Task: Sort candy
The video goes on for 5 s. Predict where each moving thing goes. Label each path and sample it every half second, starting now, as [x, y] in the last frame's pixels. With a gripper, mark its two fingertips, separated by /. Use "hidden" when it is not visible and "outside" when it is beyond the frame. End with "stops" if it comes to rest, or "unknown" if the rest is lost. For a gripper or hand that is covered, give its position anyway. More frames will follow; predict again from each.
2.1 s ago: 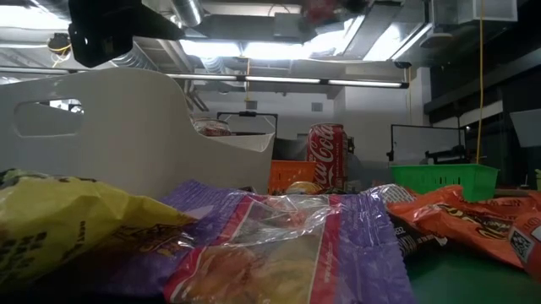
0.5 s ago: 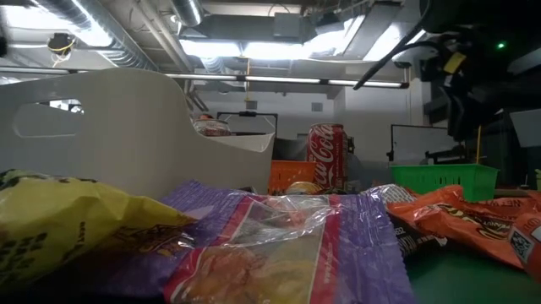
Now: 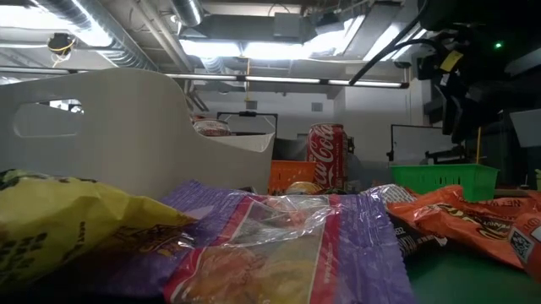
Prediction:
robot's left gripper: outside outside outside outside outside outside outside outside outside [148, 12]/outside [234, 32]/[236, 19]
robot's right gripper: [451, 137]/[444, 128] [460, 140]/[451, 132] [460, 140]/[451, 132] [460, 140]/[451, 132] [460, 140]/[451, 132] [454, 122]/[446, 115] [427, 90]/[421, 91] [372, 27]/[368, 46] outside outside outside/[269, 22]

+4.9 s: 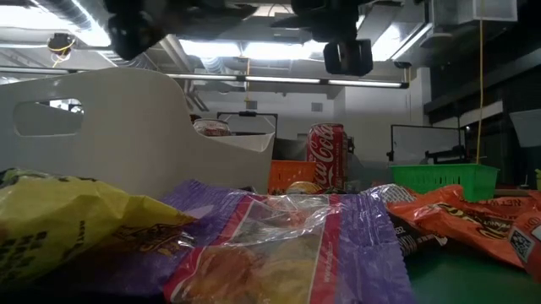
robot's left gripper: [222, 33]/[224, 19] [265, 23]/[268, 11] [269, 17]/[272, 5] [268, 20]/outside [262, 22]/outside [259, 17]/outside stops
robot's right gripper: outside/[273, 19] outside/[267, 25] outside/[268, 17] outside outside outside outside outside outside outside outside

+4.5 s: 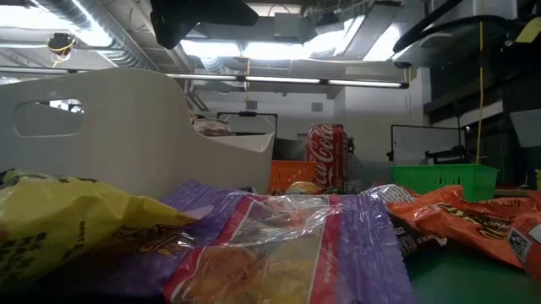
purple gummy bag: hidden hidden hidden hidden hidden hidden hidden hidden hidden [243, 19] [196, 29]
orange candy packet with white label: [529, 245] [529, 245] [529, 245] [529, 245] [529, 245] [529, 245] [521, 250] [512, 255] stops
robot's left gripper: [259, 18]/outside [259, 18]/outside [259, 18]/outside [259, 18]/outside [259, 18]/outside [259, 18]/outside [259, 18]/outside [250, 3]/outside outside outside outside
robot's right gripper: outside outside outside outside outside outside outside outside [484, 19]/[483, 20] [230, 21]/[230, 21] [209, 33]/[210, 46]

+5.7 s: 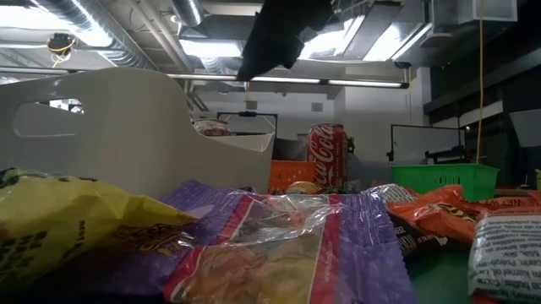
robot's left gripper: outside outside outside outside outside outside outside [197, 78]/[197, 78] [187, 88]/[182, 84] [186, 83]/[179, 75] [166, 63]/[159, 52]
robot's right gripper: [250, 54]/[246, 72] [260, 49]/[255, 70] [296, 11]/[278, 43] outside/[402, 20] outside outside outside outside outside outside outside

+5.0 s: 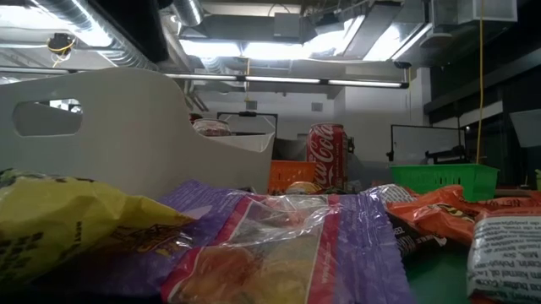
yellow candy packet: [72, 226] [72, 226] [72, 226] [72, 226] [72, 226] [72, 226] [72, 226] [71, 224] [64, 212] [41, 170] [10, 7]
yellow candy packet: hidden [467, 15] [362, 34] [230, 58] hidden hidden hidden hidden hidden hidden hidden
white plastic bin: [128, 152] [128, 152] [128, 152] [128, 152] [128, 152] [128, 152] [128, 152] [131, 153] [142, 156] stops
robot's left gripper: [166, 63]/[159, 52] [37, 8]/outside outside outside outside outside outside outside outside outside outside
robot's right gripper: outside outside [234, 18]/[234, 19] [163, 37]/[163, 37] [162, 71]/[164, 72] [196, 48]/[199, 52] outside outside [476, 35]/[442, 47] outside/[521, 62] outside/[515, 55]

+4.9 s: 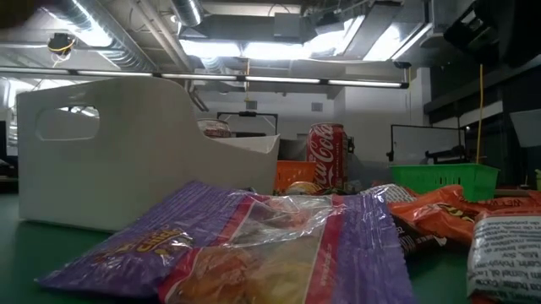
yellow candy packet: [10, 7] hidden [149, 80] hidden hidden hidden hidden hidden hidden hidden hidden
robot's left gripper: outside outside [164, 66]/[164, 66] [117, 127]/[117, 128] [124, 150]/[125, 155] [132, 152]/[133, 159] [135, 153]/[137, 159] [135, 153]/[137, 159] [135, 153]/[137, 159] [135, 153]/[138, 159] [120, 159]/[121, 165]
robot's right gripper: outside/[517, 59] [503, 75]/[473, 101] [509, 125]/[479, 140] [491, 128]/[473, 144] [454, 188]/[453, 192] [431, 183]/[438, 191] [423, 224]/[432, 228] [414, 219]/[424, 223] [393, 214]/[405, 216] [399, 216]/[405, 217] [405, 174]/[411, 178]

